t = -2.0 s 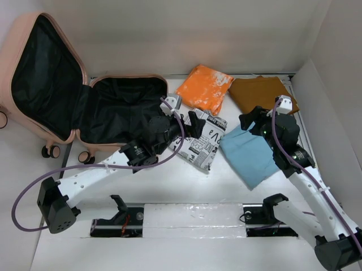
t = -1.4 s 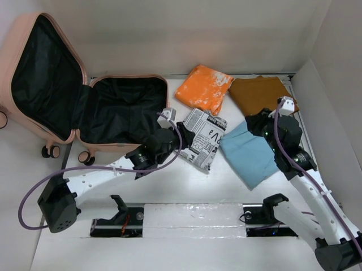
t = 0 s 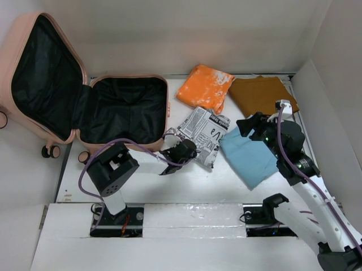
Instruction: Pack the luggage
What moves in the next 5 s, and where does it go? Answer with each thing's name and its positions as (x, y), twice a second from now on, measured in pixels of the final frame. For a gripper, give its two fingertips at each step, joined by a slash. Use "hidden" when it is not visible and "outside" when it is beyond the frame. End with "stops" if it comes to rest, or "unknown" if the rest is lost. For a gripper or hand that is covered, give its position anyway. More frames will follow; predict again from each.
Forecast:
newspaper-print folded garment: (203, 137) (195, 127) (178, 60) (143, 81) (131, 115) stops
orange tie-dye folded garment: (205, 88) (205, 90) (205, 90) (205, 90) (205, 90) (205, 90) (205, 90) (205, 90) (206, 89) (203, 91) (187, 81)
robot's left gripper: (192, 151)/(194, 150) (191, 122)/(193, 121) (178, 40)/(180, 39) (127, 105)/(129, 104) (116, 127)/(119, 122) (124, 107)/(136, 95) (193, 97)/(205, 89) (193, 111)/(202, 100) (197, 104)/(200, 99) (196, 103)/(197, 101) (177, 71)/(179, 70)
robot's right gripper: (238, 120)/(249, 121) (236, 118)/(247, 118) (232, 110)/(244, 110) (230, 112)/(241, 112) (228, 118)/(240, 117) (226, 119)/(238, 118) (232, 110)/(245, 111) (231, 112)/(244, 112) (230, 112)/(243, 113) (233, 113)/(245, 112) (228, 115)/(240, 113)

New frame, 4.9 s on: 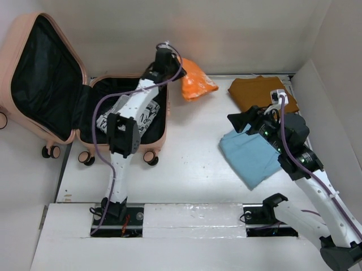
orange tie-dye folded garment: (194, 79) (154, 92) (130, 108) stops
light blue folded garment: (257, 151) (257, 151) (257, 151) (257, 151) (257, 151) (258, 151) (238, 153) (233, 151) (223, 139) (197, 113) (156, 99)
robot's left gripper: (183, 73)/(185, 72) (133, 96)/(135, 95) (110, 121)/(114, 116) (136, 86)/(149, 80) (213, 163)/(227, 164) (233, 163)/(240, 161) (206, 155)/(207, 155) (195, 156)/(203, 154) (209, 154)/(210, 153) (191, 102)/(193, 101) (127, 90)/(129, 89)
robot's right gripper: (229, 114)/(240, 113) (227, 115)/(238, 113) (226, 118)/(237, 115) (228, 115)/(239, 114) (255, 94)/(269, 95) (249, 100)/(263, 101) (243, 104)/(258, 104) (238, 105)/(252, 105) stops

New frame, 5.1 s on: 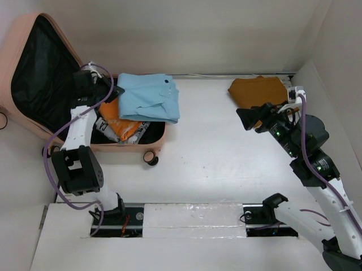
light blue folded garment: (148, 98) (132, 108) (128, 113) stops
brown folded garment: (262, 99) (262, 99) (262, 99) (262, 99) (262, 99) (262, 99) (260, 100) (257, 100) (257, 100) (257, 100) (252, 104)
robot's left gripper: (122, 91)/(124, 90) (102, 111)/(104, 109) (83, 119)/(90, 109) (179, 89)/(192, 86) (231, 119)/(246, 115) (236, 109)/(243, 104) (239, 107)/(240, 106) (215, 119)/(216, 118) (218, 115)/(219, 114) (216, 126)/(217, 126) (207, 132)/(220, 133)
robot's right gripper: (238, 108)/(252, 106) (237, 110)/(250, 108) (235, 112)/(248, 110) (241, 105)/(255, 104) (252, 92)/(266, 93) (240, 99)/(254, 98) (233, 104)/(245, 102) (226, 105)/(239, 103) (234, 96)/(244, 97) (267, 81)/(267, 81) (252, 106)/(252, 106)

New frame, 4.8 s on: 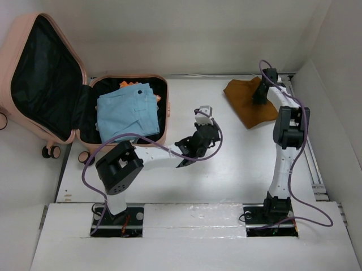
brown folded garment: (257, 100) (246, 109) (231, 117) (224, 121) (226, 121) (228, 111) (199, 96) (132, 83) (125, 98) (120, 105) (120, 105)
robot's left gripper: (215, 126)/(218, 126) (204, 135)/(217, 135) (196, 134)/(211, 132) (194, 138)/(205, 134) (202, 131)/(211, 126) (208, 124)/(210, 123) (198, 80)/(200, 79) (105, 93)/(107, 92) (104, 115)/(105, 113) (82, 127)/(93, 111) (36, 134)/(45, 113)
robot's right gripper: (255, 103)/(255, 103) (242, 111)/(242, 111) (219, 124)/(219, 124) (234, 100)/(245, 104) (234, 108)/(244, 110) (235, 110)/(245, 109) (237, 111)/(248, 110) (236, 115)/(247, 113) (231, 118)/(240, 114) (215, 126)/(224, 122) (208, 132)/(214, 128)

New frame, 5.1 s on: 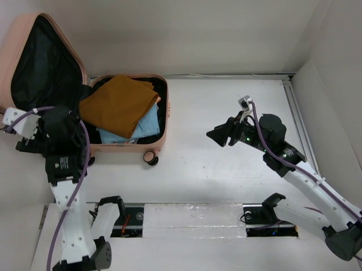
pink hard-shell suitcase: (83, 92) (83, 92) (83, 92) (104, 94) (121, 103) (125, 106) (125, 106) (141, 106) (154, 105) stops
robot's left gripper: (34, 137)/(43, 115) (34, 132)/(43, 116) (26, 125)/(30, 117) (55, 103)/(57, 101) (139, 131)/(155, 131) (128, 100)/(146, 91) (67, 88)/(71, 84) (78, 113)/(80, 111) (164, 121)/(167, 119) (150, 90)/(165, 80) (105, 72)/(119, 59)
robot's right gripper: (207, 132)/(214, 128) (207, 134)/(214, 129) (207, 133)/(214, 128) (205, 133)/(213, 129) (207, 129)/(217, 126) (208, 128)/(208, 128) (199, 119)/(199, 119) (196, 115)/(196, 115) (228, 100)/(229, 100) (213, 119)/(224, 118) (195, 119)/(208, 116)

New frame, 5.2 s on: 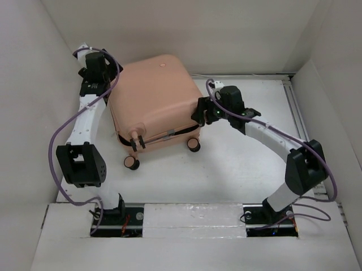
pink hard-shell suitcase: (156, 105) (159, 105) (163, 107) (167, 109) (172, 111) (177, 111) (181, 112) (185, 113) (179, 112) (173, 113) (173, 116)
robot's left gripper: (102, 77)/(116, 65) (99, 82)/(113, 70) (99, 80)/(111, 70) (107, 81)/(116, 73) (117, 100)/(124, 91) (131, 124)/(139, 116) (141, 128)/(155, 120) (123, 97)/(133, 83) (131, 81)/(144, 71) (125, 104)/(133, 92) (123, 95)/(129, 88)
robot's right gripper: (192, 117)/(204, 114) (225, 110)/(231, 111) (241, 111)/(242, 111) (215, 128)/(215, 128) (217, 110)/(217, 110) (211, 86)/(211, 86) (187, 88)/(195, 87) (231, 130)/(231, 130) (232, 129)/(232, 129) (223, 104)/(223, 104) (222, 100)/(227, 101)

